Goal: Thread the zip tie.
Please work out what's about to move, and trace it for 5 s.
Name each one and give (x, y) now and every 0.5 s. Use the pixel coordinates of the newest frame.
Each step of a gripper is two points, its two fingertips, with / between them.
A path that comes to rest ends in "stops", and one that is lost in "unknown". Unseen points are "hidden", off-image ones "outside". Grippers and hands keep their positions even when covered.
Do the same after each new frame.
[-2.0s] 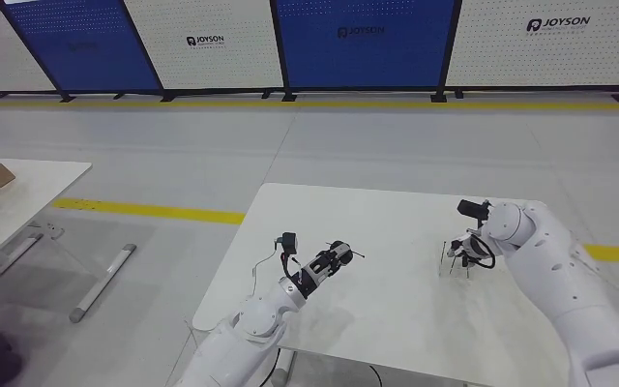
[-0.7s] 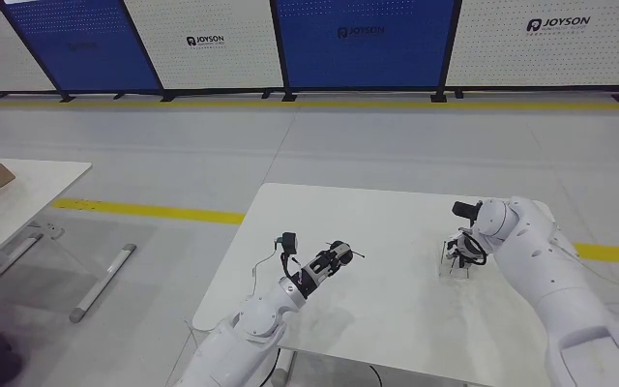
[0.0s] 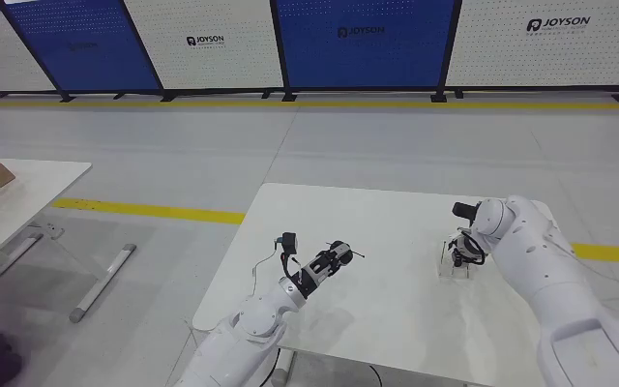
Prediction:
black zip tie: (455, 258) (455, 257) (454, 256) (455, 255) (462, 254) (463, 251) (460, 250) (457, 252) (447, 244) (444, 245) (449, 235)
robot's right gripper: (452, 260)/(453, 260) (451, 258)/(452, 258) (450, 256)/(450, 256) (451, 256)/(452, 256) (460, 256)/(461, 256) (462, 255)/(463, 255) (458, 245)/(458, 245) (452, 252)/(452, 252) (439, 241)/(439, 241) (437, 243)/(437, 243) (442, 232)/(442, 232)

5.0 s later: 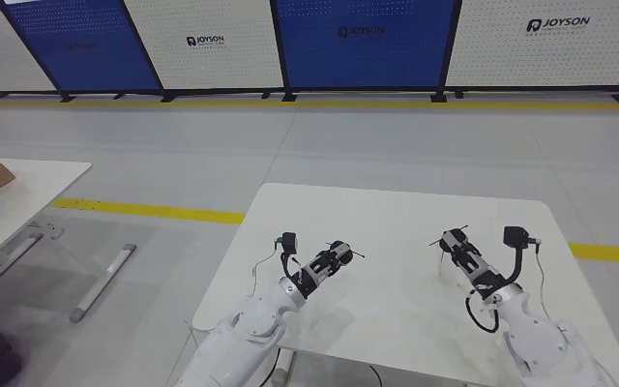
black zip tie: (345, 249) (351, 250) (356, 252) (362, 253) (362, 253) (362, 253) (360, 249) (359, 245) (358, 244) stops
black zip tie: (449, 235) (442, 235) (435, 236) (427, 236) (427, 236) (427, 236) (427, 236) (427, 236) (422, 239) (407, 248) (407, 247)
robot's left gripper: (350, 243)/(350, 243) (350, 243)/(350, 243) (365, 247)/(365, 247) (366, 247)/(366, 247) (366, 247)/(366, 247) (366, 247)/(366, 247) (364, 240)/(364, 240) stops
robot's right gripper: (442, 232)/(442, 232) (437, 233)/(437, 233) (422, 232)/(422, 232) (422, 232)/(422, 232) (422, 232)/(422, 232) (422, 232)/(422, 232) (422, 232)/(422, 232) (422, 232)/(422, 232) (422, 233)/(422, 233) (402, 244)/(402, 244) (401, 243)/(402, 243)

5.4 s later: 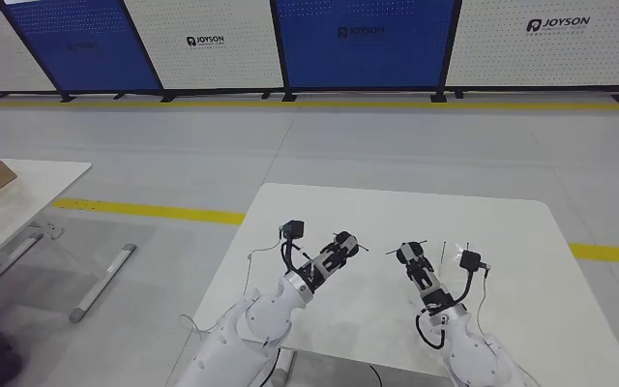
black zip tie: (406, 247) (404, 247) (399, 248) (402, 246) (403, 245) (399, 244) (396, 243) (396, 243) (396, 243) (393, 242) (389, 241)
robot's right gripper: (401, 243)/(401, 243) (401, 243)/(401, 243) (394, 244)/(395, 244) (395, 241)/(395, 241) (400, 239)/(400, 239) (396, 240)/(396, 240) (392, 238)/(392, 238) (392, 238)/(392, 238) (392, 238)/(392, 238) (390, 238)/(390, 238) (386, 236)/(386, 236)

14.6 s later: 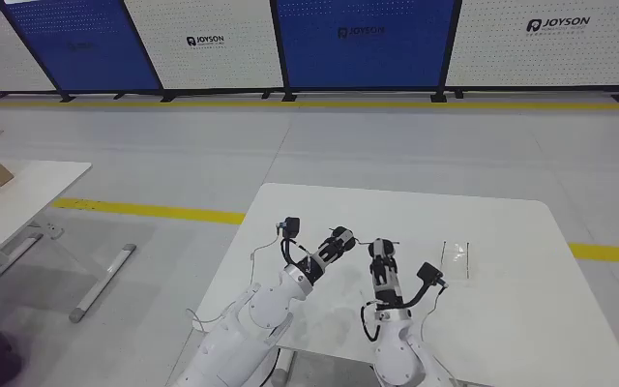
black zip tie: (346, 235) (346, 234) (347, 234) (347, 235) (346, 235) (338, 233) (331, 231) stops
black zip tie: (378, 243) (372, 240) (381, 242) (389, 245) (396, 247) (396, 247) (396, 247) (391, 247) (386, 247) (381, 245) (375, 242)
robot's left gripper: (352, 230)/(352, 230) (352, 230)/(352, 230) (352, 230)/(352, 230) (352, 230)/(352, 230) (352, 230)/(352, 230) (346, 225)/(346, 224) (335, 225)/(336, 225) stops
robot's right gripper: (376, 238)/(377, 238) (370, 235)/(370, 235) (383, 235)/(383, 235) (393, 241)/(393, 241) (393, 241)/(393, 241) (393, 241)/(393, 241) (393, 241)/(393, 241) (391, 241)/(391, 242) (378, 242)/(378, 242) (376, 238)/(376, 238) (374, 237)/(374, 237)

